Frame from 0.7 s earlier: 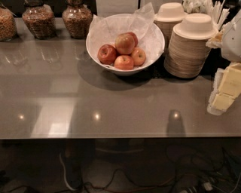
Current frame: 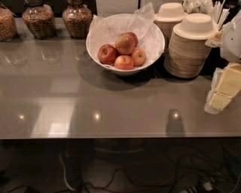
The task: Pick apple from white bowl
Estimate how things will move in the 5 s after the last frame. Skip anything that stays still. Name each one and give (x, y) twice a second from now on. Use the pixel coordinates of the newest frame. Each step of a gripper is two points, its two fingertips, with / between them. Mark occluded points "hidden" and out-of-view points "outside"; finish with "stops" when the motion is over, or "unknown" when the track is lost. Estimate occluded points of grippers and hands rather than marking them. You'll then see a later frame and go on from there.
robot gripper with yellow fingers: (210, 111)/(206, 43) (191, 97)/(196, 34) (172, 84)/(186, 26) (155, 71)/(173, 19) (141, 59)/(155, 17) (132, 54)/(146, 15) (129, 53)/(143, 16) (124, 50)/(138, 20) (121, 50)/(134, 24) (117, 52)/(131, 26) (116, 54)/(130, 29)

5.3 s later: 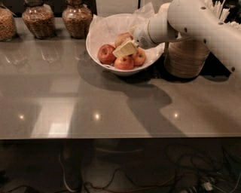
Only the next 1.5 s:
robot gripper with yellow fingers: (115, 55)/(129, 31) (117, 53)/(126, 35) stops

